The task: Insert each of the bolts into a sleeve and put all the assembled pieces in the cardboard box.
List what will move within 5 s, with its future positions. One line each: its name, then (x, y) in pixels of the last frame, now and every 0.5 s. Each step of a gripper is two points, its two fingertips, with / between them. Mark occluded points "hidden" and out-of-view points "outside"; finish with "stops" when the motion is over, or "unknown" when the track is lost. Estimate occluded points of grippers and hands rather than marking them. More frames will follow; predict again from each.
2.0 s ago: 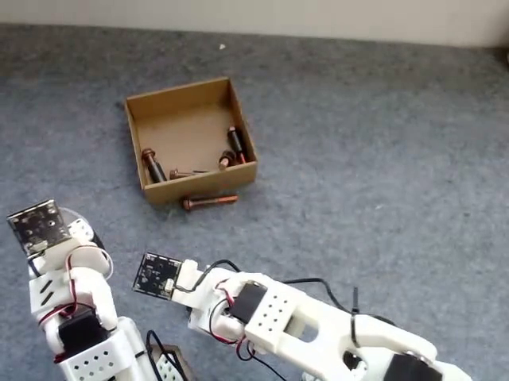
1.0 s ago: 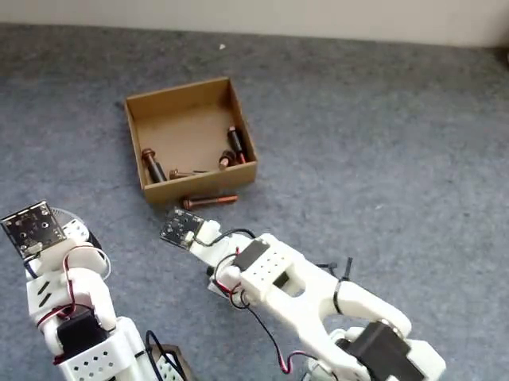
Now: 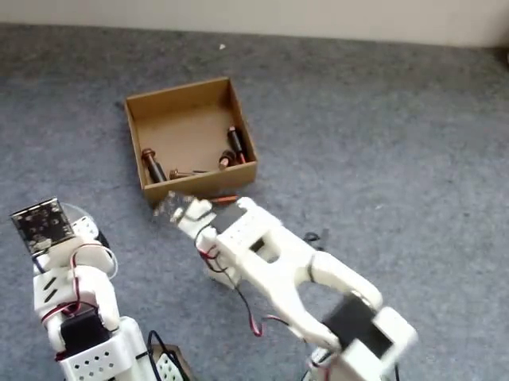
copper bolt: (210, 202) (210, 202) (210, 202) (210, 202) (210, 202) (210, 202) (210, 202) (210, 202) (208, 198) (203, 214) (184, 229)
black sleeve: hidden (279, 225) (291, 214) (298, 206) stops
copper bolt with black sleeve: (227, 160) (227, 160) (227, 160) (227, 160) (227, 160) (227, 160) (227, 160) (227, 160) (215, 159) (205, 153) (203, 157)
left gripper: (78, 225)/(84, 221) (152, 221)/(158, 221) (185, 210)/(190, 210) (184, 198)/(190, 197) (181, 194)/(187, 191) (182, 189)/(190, 185) (190, 192)/(203, 185) (188, 203)/(209, 187) (183, 212)/(204, 194) (193, 211)/(201, 206) (176, 225)/(184, 219)
right gripper: (223, 268)/(235, 256) (259, 243)/(273, 235) (285, 222)/(300, 217) (291, 215)/(307, 211) stops

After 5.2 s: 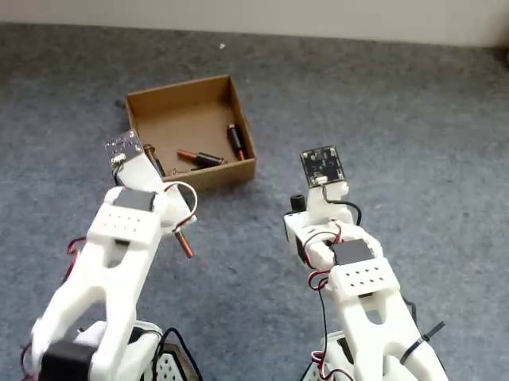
copper bolt: (177, 235) (173, 218) (171, 196) (183, 198) (194, 211) (196, 220) (203, 229) (208, 231) (208, 231) (170, 224) (157, 225)
black sleeve: (298, 206) (283, 215) (247, 241) (227, 256) (224, 257) (224, 257) (225, 257) (230, 253) (235, 246) (234, 234) (233, 234)
left gripper: (169, 230)/(177, 225) (164, 211)/(174, 206) (156, 186)/(169, 179) (167, 189)/(181, 182) (180, 199)/(194, 194) (182, 207)/(196, 201) (189, 214)/(203, 209) (194, 220)/(209, 214) (198, 227)/(217, 222) (208, 236)/(240, 235) (175, 222)/(208, 214)
right gripper: (291, 215)/(307, 211) (275, 224)/(292, 218) (242, 251)/(256, 238) (222, 265)/(235, 249) (220, 265)/(233, 249) (220, 265)/(233, 249) (221, 265)/(234, 249) (225, 262)/(239, 246) (230, 255)/(244, 240) (229, 244)/(243, 228) (228, 243)/(242, 228)

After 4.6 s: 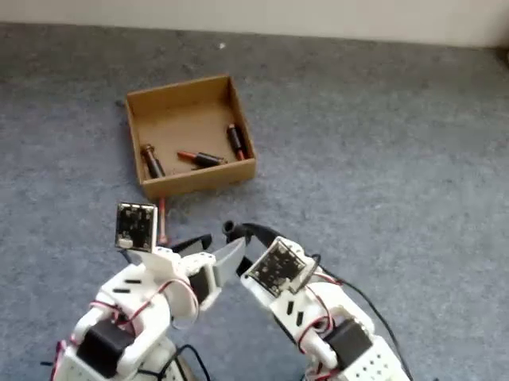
copper bolt: (162, 222) (156, 225) (156, 225) (156, 225) (156, 225) (154, 225) (148, 227) (150, 221) (151, 227) (152, 231) (152, 232)
black sleeve: (234, 232) (233, 235) (245, 226) (245, 226) (245, 226) (245, 226) (245, 226) (245, 226) (245, 226) (247, 225) (251, 223)
left gripper: (210, 237)/(244, 237) (166, 218)/(199, 208) (150, 226)/(183, 218) (144, 230)/(175, 226) (145, 233)/(167, 233) (148, 232)/(161, 228) (146, 234)/(158, 224) (149, 228)/(158, 216) (149, 229)/(166, 204) (148, 229)/(176, 190) (146, 228)/(189, 175)
right gripper: (229, 241)/(243, 226) (227, 244)/(242, 229) (239, 235)/(254, 221) (239, 235)/(254, 221) (239, 235)/(254, 221) (239, 235)/(254, 221) (239, 235)/(254, 221) (239, 235)/(254, 221) (239, 235)/(254, 221) (240, 234)/(255, 220) (243, 232)/(259, 218)

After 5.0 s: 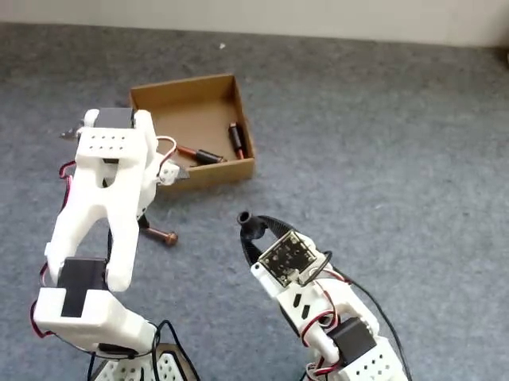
copper bolt: (152, 232) (152, 232) (152, 232) (152, 232) (153, 233) (156, 236) hidden hidden (231, 175) (240, 178) (251, 183)
black sleeve: (251, 223) (251, 223) (251, 223) (251, 223) (251, 223) (251, 223) (251, 223) (256, 220) (262, 217) stops
left gripper: (146, 228)/(189, 175) (131, 222)/(169, 200) (118, 207)/(129, 216) (136, 211)/(133, 235) (151, 222)/(145, 243) (162, 233)/(159, 242) (169, 214)/(173, 224) (195, 189)/(203, 195) (220, 164)/(233, 165) (234, 162)/(248, 164) (245, 166)/(258, 169)
right gripper: (243, 232)/(259, 218) (243, 232)/(259, 218) (243, 232)/(259, 218) (243, 232)/(259, 218) (243, 232)/(259, 218) (243, 232)/(259, 218) (243, 232)/(259, 218) (248, 228)/(266, 216) (253, 224)/(272, 213) stops

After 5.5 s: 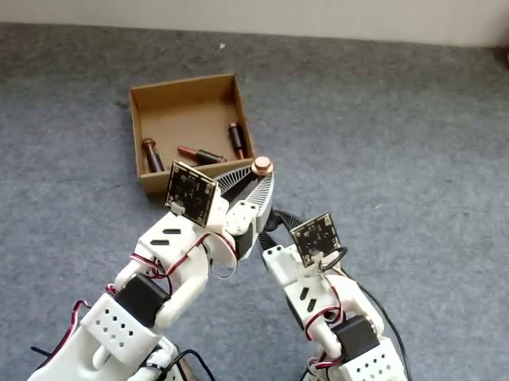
copper bolt: (262, 187) (262, 187) (247, 183) (254, 187) (267, 202) (270, 206) (272, 207) (283, 206) (294, 204) (277, 200) (255, 193)
black sleeve: (267, 217) (267, 217) (266, 210) (262, 216) hidden (268, 213) (271, 211) (282, 209) (293, 206) (277, 202) (255, 194)
left gripper: (255, 170)/(269, 174) (255, 170)/(269, 174) (239, 165)/(254, 168) (247, 168)/(261, 172) (261, 187)/(274, 191) (265, 190)/(279, 195) (266, 190)/(282, 198) (219, 172)/(230, 175) (171, 153)/(178, 153) (146, 190)/(153, 190) (137, 224)/(143, 224)
right gripper: (258, 223)/(277, 213) (258, 223)/(277, 213) (257, 217)/(276, 207) (252, 221)/(270, 210) (260, 216)/(279, 206) (262, 214)/(282, 205) (266, 210)/(286, 200) (276, 205)/(296, 197) (285, 199)/(306, 194) (266, 198)/(287, 190) (243, 193)/(264, 181)

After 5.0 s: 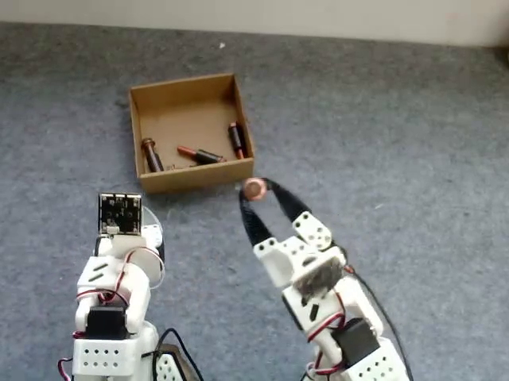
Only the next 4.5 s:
copper bolt: (255, 193) (242, 172) (228, 151) (220, 137) stops
black sleeve: (255, 194) hidden hidden hidden (221, 138) stops
left gripper: (137, 224)/(143, 224) (137, 224)/(143, 224) (137, 224)/(143, 224) (137, 224)/(143, 224) (137, 224)/(143, 224) (137, 224)/(143, 224) (137, 246)/(144, 246) (138, 275)/(144, 275) (138, 284)/(144, 284) (138, 284)/(144, 284)
right gripper: (243, 193)/(264, 181) (232, 175)/(251, 164) (221, 157)/(238, 147) (217, 149)/(231, 141) (244, 163)/(252, 159) (291, 182)/(298, 180) (311, 227)/(317, 226) (318, 268)/(324, 267) (320, 277)/(326, 275) (320, 277)/(326, 275)

